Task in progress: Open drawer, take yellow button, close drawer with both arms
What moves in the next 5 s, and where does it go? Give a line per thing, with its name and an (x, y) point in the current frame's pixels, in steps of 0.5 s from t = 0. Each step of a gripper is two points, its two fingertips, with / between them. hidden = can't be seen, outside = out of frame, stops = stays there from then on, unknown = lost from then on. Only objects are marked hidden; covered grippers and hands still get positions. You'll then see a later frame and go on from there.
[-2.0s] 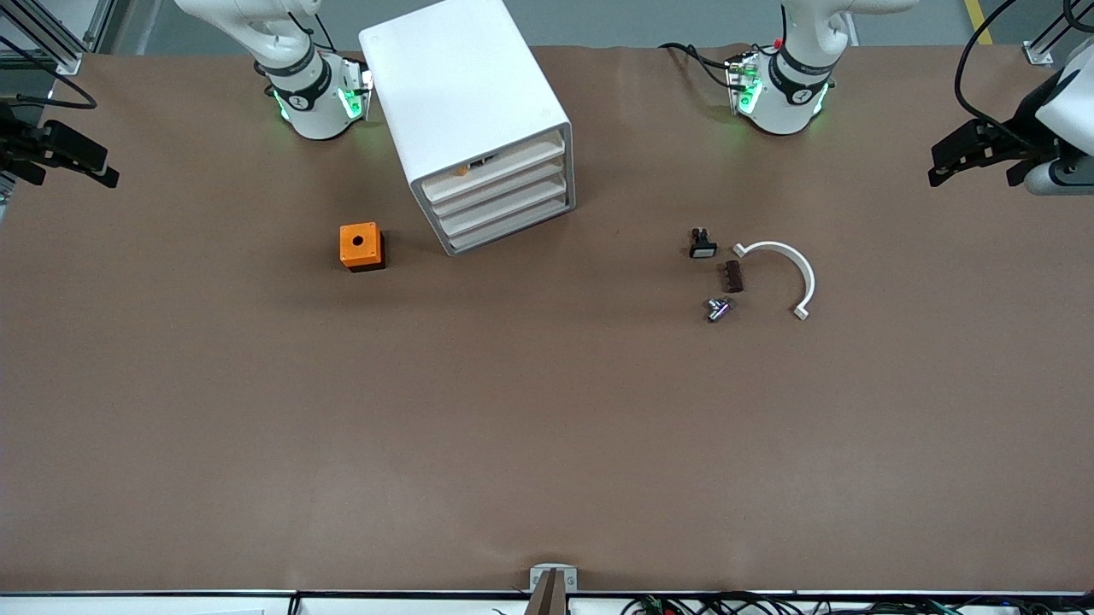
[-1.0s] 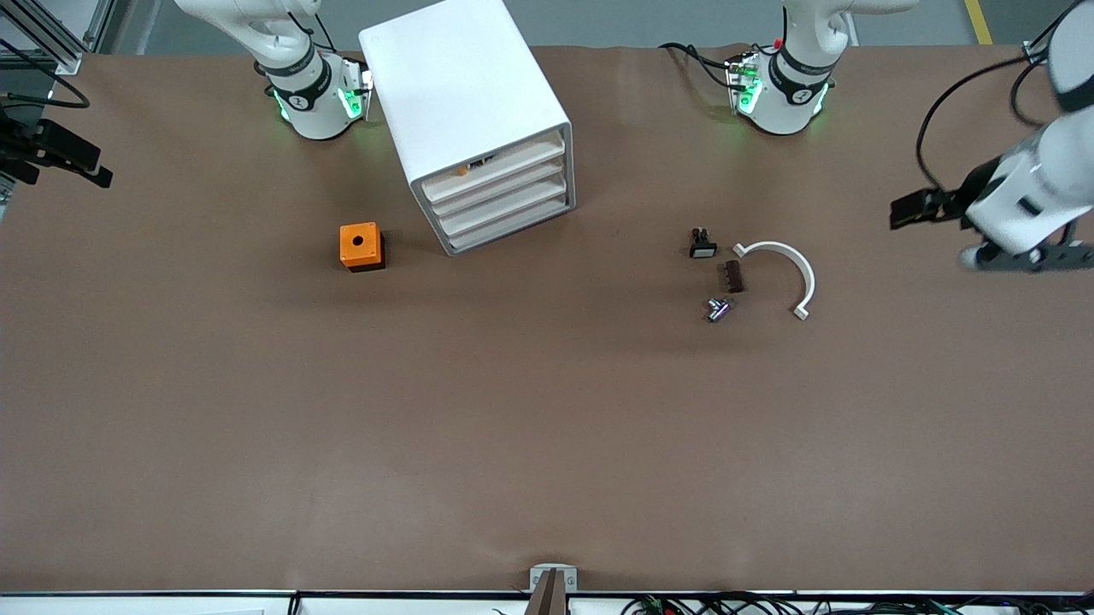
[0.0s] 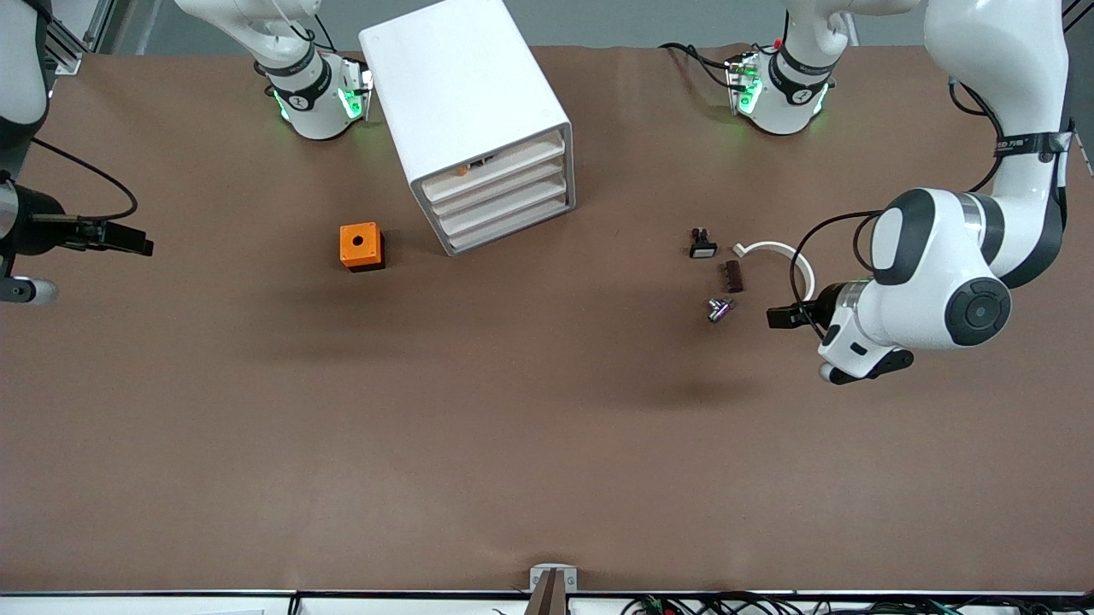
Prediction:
white top drawer: (468, 106) (468, 106) (468, 106) (468, 106) (468, 106) (468, 106) (468, 106) (468, 106) (468, 106) (480, 133) (492, 160)
yellow push button with dark body: (473, 164) (473, 164) (473, 164) (473, 164) (473, 164) (473, 164) (473, 164) (473, 164) (473, 164) (482, 173) (496, 194)
robot's left gripper: (773, 314)/(821, 302) (726, 290)/(757, 249) (657, 268)/(664, 221) (598, 229)/(600, 194) (558, 190)/(559, 157) (543, 170)/(543, 143) (532, 151)/(532, 132) (531, 142)/(531, 138) (530, 141)/(530, 139) (537, 161)/(537, 158) (555, 192)/(555, 189)
robot's right gripper: (87, 243)/(148, 248) (78, 245)/(139, 251) (83, 246)/(144, 252) (99, 239)/(158, 251) (138, 237)/(197, 254) (184, 235)/(237, 259) (243, 236)/(292, 268) (328, 227)/(372, 263) (422, 226)/(462, 263) (434, 225)/(473, 262) (447, 216)/(486, 253)

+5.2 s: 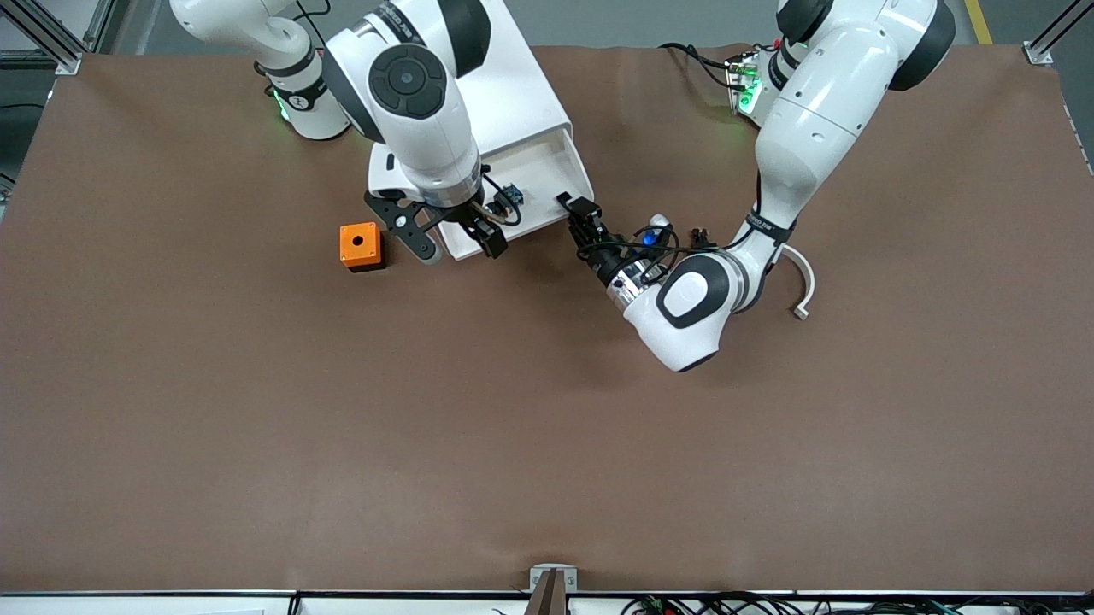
white top drawer: (496, 169) (496, 169) (496, 169) (496, 169) (496, 169) (496, 169) (496, 169) (496, 169) (496, 169) (490, 157) (483, 140)
yellow push button with dark body: (501, 202) (497, 208) (497, 208) (497, 208) (497, 208) (497, 208) (486, 218) (387, 262) (250, 321) (194, 345) (174, 353)
robot's left gripper: (559, 197)/(559, 194) (559, 204)/(559, 193) (569, 245)/(580, 208) (583, 266)/(606, 222) (599, 296)/(632, 256) (587, 310)/(629, 279) (577, 304)/(621, 277) (570, 313)/(615, 288) (551, 300)/(597, 278) (519, 256)/(566, 241) (502, 231)/(549, 216)
robot's right gripper: (452, 213)/(490, 250) (472, 199)/(510, 236) (477, 195)/(514, 231) (481, 191)/(517, 226) (483, 188)/(519, 224) (492, 198)/(511, 217) (492, 205)/(507, 220) (388, 244)/(407, 259) (231, 320)/(253, 328) (151, 351)/(173, 353) (137, 354)/(157, 355)

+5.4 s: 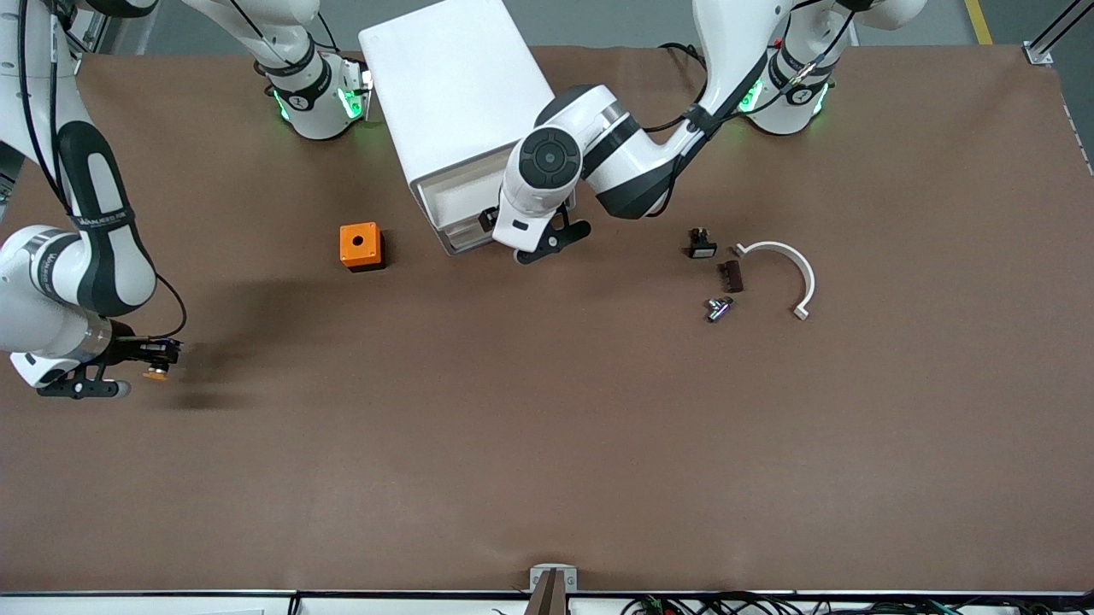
white top drawer: (477, 126) (470, 109) stops
yellow push button with dark body: (159, 359) (168, 364) (181, 367) stops
robot's left gripper: (496, 221)/(540, 201) (483, 201)/(524, 178) (482, 198)/(522, 176) (480, 195)/(520, 172) (481, 195)/(521, 170) (541, 263)/(581, 233) (668, 312)/(714, 283) (758, 281)/(816, 271) (852, 276)/(915, 275) (864, 282)/(925, 281) (900, 238)/(967, 238)
robot's right gripper: (150, 357)/(170, 357) (152, 362)/(177, 361) (129, 363)/(176, 362) (82, 328)/(133, 331) (53, 270)/(115, 277) (36, 252)/(100, 260) outside/(52, 251) outside/(43, 211) (5, 186)/(71, 195) (25, 185)/(92, 191) (30, 181)/(97, 186)

